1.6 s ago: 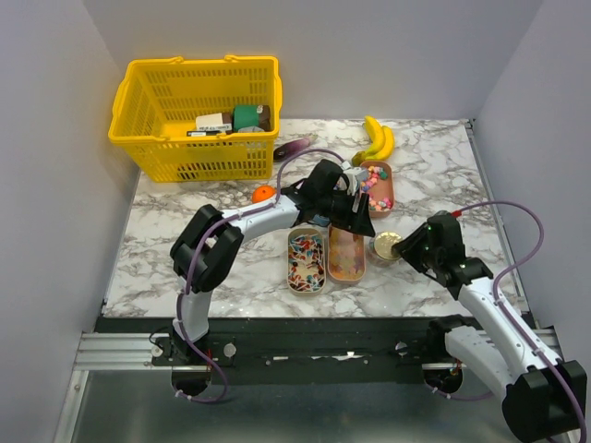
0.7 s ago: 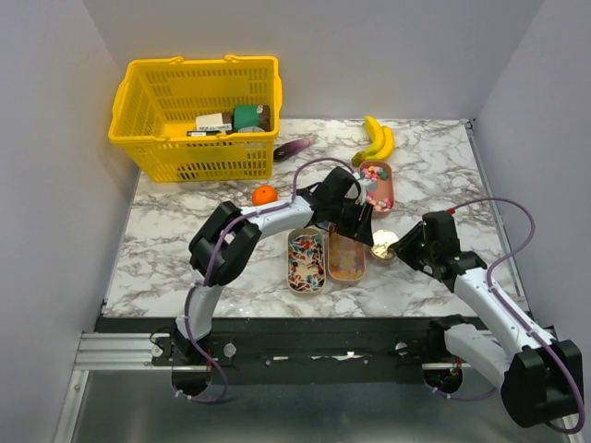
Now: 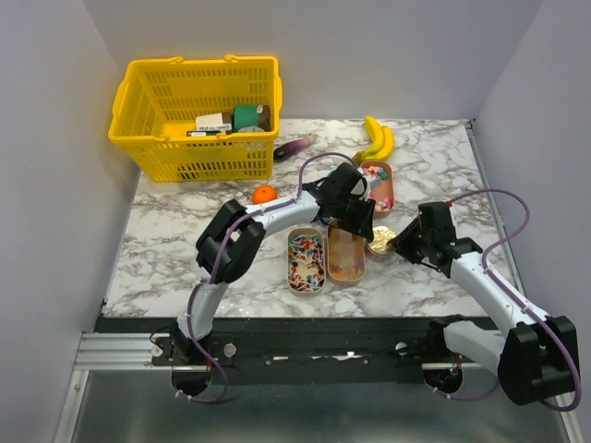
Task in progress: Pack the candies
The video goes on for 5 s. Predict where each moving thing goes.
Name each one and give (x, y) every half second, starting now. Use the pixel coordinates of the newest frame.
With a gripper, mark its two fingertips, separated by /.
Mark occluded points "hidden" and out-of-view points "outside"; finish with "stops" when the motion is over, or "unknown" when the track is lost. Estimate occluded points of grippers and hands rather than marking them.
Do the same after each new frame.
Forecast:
jar with gold lid: (381, 242) (380, 240) (380, 239) (387, 247) (395, 261) (397, 262) (397, 263) stops
robot's left gripper: (365, 236)/(372, 239) (366, 236)/(372, 238) (365, 234)/(371, 236) (372, 240)/(378, 244) (378, 256)/(386, 262) (380, 257)/(389, 262) (379, 257)/(389, 262) (370, 260)/(393, 275) (371, 277)/(395, 295) (367, 297)/(391, 316) (372, 278)/(397, 295)
robot's right gripper: (391, 243)/(397, 250) (391, 241)/(396, 246) (390, 242)/(393, 246) (397, 248)/(400, 252) (408, 265)/(411, 268) (411, 270)/(411, 270) (411, 269)/(411, 269) (408, 256)/(417, 261) (406, 252)/(415, 258) (404, 265)/(412, 271) (405, 266)/(412, 272)

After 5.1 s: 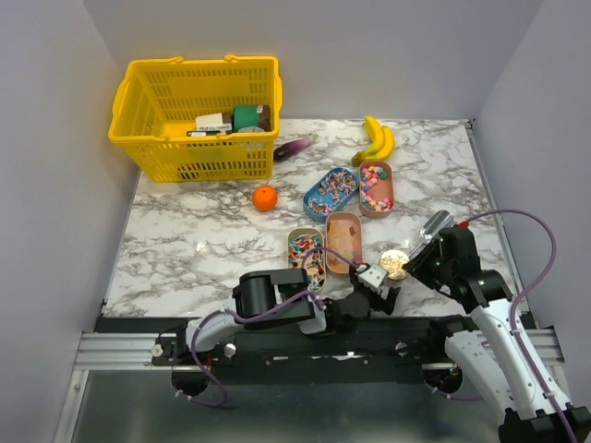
jar with gold lid: (393, 266) (396, 263) (397, 259) (395, 255) (389, 259) (384, 262) (383, 262) (385, 255) (385, 255) (381, 260) (378, 263)
robot's left gripper: (373, 270)/(398, 286) (384, 263)/(405, 279) (384, 260)/(403, 276) (381, 254)/(401, 268) (377, 256)/(396, 271) (372, 263)/(390, 279) (372, 263)/(389, 279) (372, 258)/(391, 272) (370, 260)/(388, 275) (368, 266)/(384, 283) (367, 263)/(385, 279)
robot's right gripper: (405, 266)/(412, 272) (408, 262)/(415, 268) (411, 255)/(414, 257) (409, 256)/(409, 256) (404, 267)/(404, 267) (402, 254)/(405, 256) (397, 254)/(398, 254) (400, 257)/(400, 257) (397, 271)/(402, 275) (394, 261)/(398, 264) (393, 260)/(393, 260)

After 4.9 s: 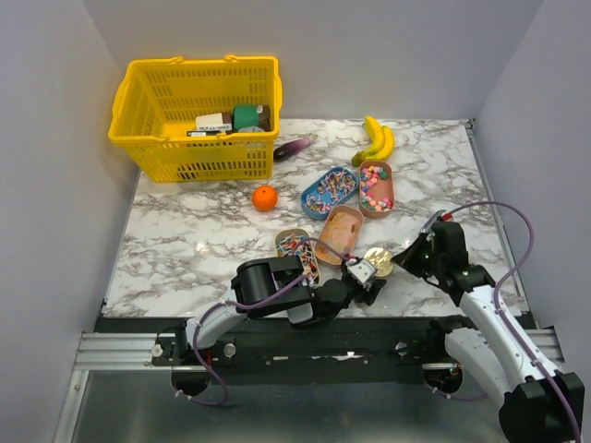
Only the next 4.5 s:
jar with gold lid: (378, 263) (380, 262) (381, 263) (381, 266) (387, 258) stops
robot's left gripper: (367, 265)/(384, 281) (370, 258)/(389, 273) (369, 265)/(386, 283) (370, 267)/(385, 285) (374, 258)/(391, 275) (378, 256)/(395, 273) (371, 261)/(390, 281) (355, 273)/(377, 292) (321, 267)/(349, 280) (290, 243)/(321, 251)
robot's right gripper: (393, 261)/(393, 261) (395, 263)/(395, 263) (397, 257)/(406, 264) (395, 264)/(396, 264) (400, 258)/(400, 258) (395, 267)/(401, 272) (392, 259)/(408, 272) (395, 253)/(417, 267) (400, 250)/(423, 263) (400, 250)/(423, 263)

